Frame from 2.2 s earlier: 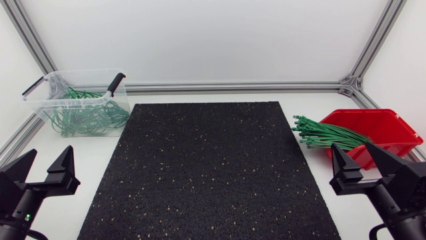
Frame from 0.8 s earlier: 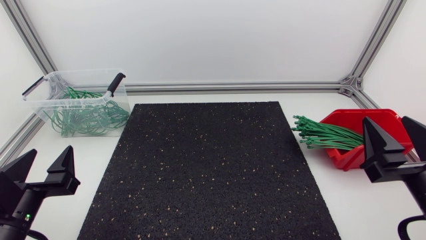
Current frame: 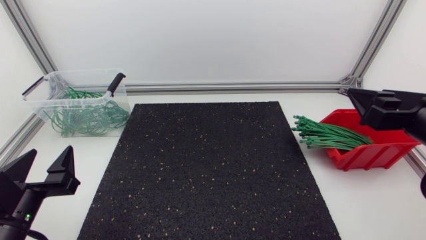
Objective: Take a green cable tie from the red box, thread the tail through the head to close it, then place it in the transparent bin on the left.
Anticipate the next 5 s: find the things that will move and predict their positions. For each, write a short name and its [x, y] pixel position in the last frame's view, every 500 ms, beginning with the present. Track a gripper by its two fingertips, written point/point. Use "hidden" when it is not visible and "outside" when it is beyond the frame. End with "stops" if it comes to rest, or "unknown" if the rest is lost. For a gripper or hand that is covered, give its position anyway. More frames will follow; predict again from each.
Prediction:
right gripper: [347, 90]/[381, 91] [327, 97]/[343, 91] [322, 126]/[339, 101] [329, 153]/[331, 125] [324, 164]/[322, 139] [324, 176]/[320, 150] [322, 167]/[319, 142] [323, 171]/[321, 146] [324, 175]/[322, 150] [324, 177]/[323, 152] [322, 172]/[321, 150]

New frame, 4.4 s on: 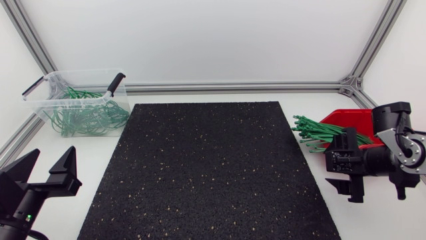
green cable tie: [344, 149] [345, 149] [345, 149] [345, 150] [345, 151] [345, 150] [345, 150] hidden hidden [342, 160] [317, 176]
left gripper: [39, 149]/[74, 146] [39, 149]/[74, 146] [39, 149]/[74, 146] [39, 149]/[74, 146] [39, 149]/[75, 146] [39, 149]/[75, 146] [39, 149]/[75, 146] [39, 149]/[75, 146] [40, 149]/[76, 146] [52, 148]/[86, 148] [80, 148]/[111, 156]
right gripper: [325, 179]/[324, 153] [322, 173]/[321, 150] [320, 167]/[319, 149] [320, 162]/[319, 151] [320, 157]/[319, 153] [320, 156]/[319, 153] [320, 154]/[320, 152] [323, 148]/[323, 146] [323, 141]/[323, 139] [310, 133]/[310, 131] [285, 143]/[285, 141]

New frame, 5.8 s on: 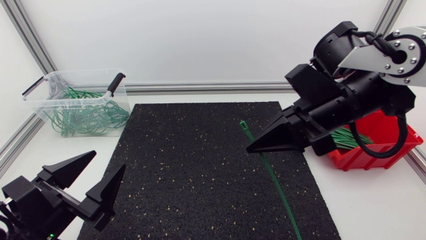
green cable tie: [276, 181] [261, 181] [246, 181] [236, 182] [230, 180] [225, 176] [221, 174] [220, 174] [220, 174] stops
left gripper: [95, 151]/[124, 165] [103, 141]/[123, 149] [111, 130]/[121, 134] [132, 126]/[139, 132] [165, 124]/[171, 134] [196, 121]/[199, 130] [209, 117]/[211, 122] [210, 115]/[212, 118] stops
right gripper: [246, 150]/[246, 148] [231, 149]/[231, 147] [216, 147]/[216, 145] [208, 146]/[208, 144] [205, 143]/[205, 141] [204, 137]/[204, 135] [203, 133]/[203, 131] stops

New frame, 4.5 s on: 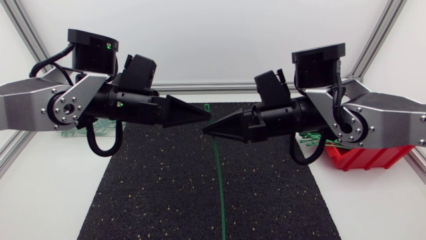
green cable tie: [220, 174] [217, 175] [210, 175] [201, 174] [192, 173] [188, 174] [186, 175] [183, 176] [181, 175] [178, 174] [176, 173]
left gripper: [210, 115]/[212, 117] [210, 116]/[211, 118] [205, 114]/[206, 116] [198, 111]/[198, 113] [190, 108]/[191, 110] [186, 107]/[186, 109] [182, 107]/[183, 109] [179, 107]/[180, 109] [176, 105]/[177, 107] [173, 104]/[174, 106] [170, 103]/[171, 105]
right gripper: [203, 133]/[203, 130] [201, 134]/[202, 130] [203, 141]/[205, 134] [208, 152]/[212, 141] [212, 163]/[218, 147] [217, 168]/[222, 146] [221, 172]/[225, 143] [223, 177]/[224, 144] [211, 187]/[206, 155] [200, 196]/[188, 166] [190, 205]/[173, 177]

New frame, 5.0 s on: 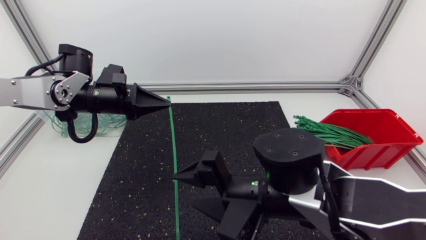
right gripper: [190, 205]/[173, 177] [188, 219]/[170, 199] [181, 221]/[170, 211] [177, 217]/[174, 213] [176, 222]/[175, 219] [176, 222]/[176, 220] [176, 220]/[174, 217] [176, 220]/[174, 217] [176, 221]/[174, 218] [175, 221]/[174, 219] [172, 209]/[171, 207]

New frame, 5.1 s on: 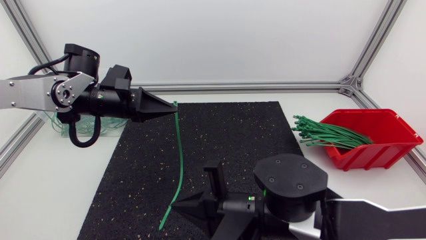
green cable tie: [180, 168] [184, 162] [184, 159] [185, 156] [186, 153] [190, 151] [192, 156] [191, 164] [192, 165] stops
left gripper: [177, 108]/[178, 110] [181, 121]/[182, 123] [182, 121]/[183, 123] [183, 122]/[184, 124] [183, 121]/[184, 124] [184, 122]/[185, 125] [184, 123]/[185, 126] [184, 125]/[184, 129] [184, 127]/[185, 131] [186, 130]/[187, 134] [186, 130]/[187, 134]
right gripper: [171, 206]/[170, 204] [180, 180]/[180, 178] [180, 165]/[180, 163] [180, 150]/[180, 147] [183, 138]/[182, 136] [189, 133]/[188, 130] [192, 140]/[191, 138] [190, 153]/[189, 149] stops

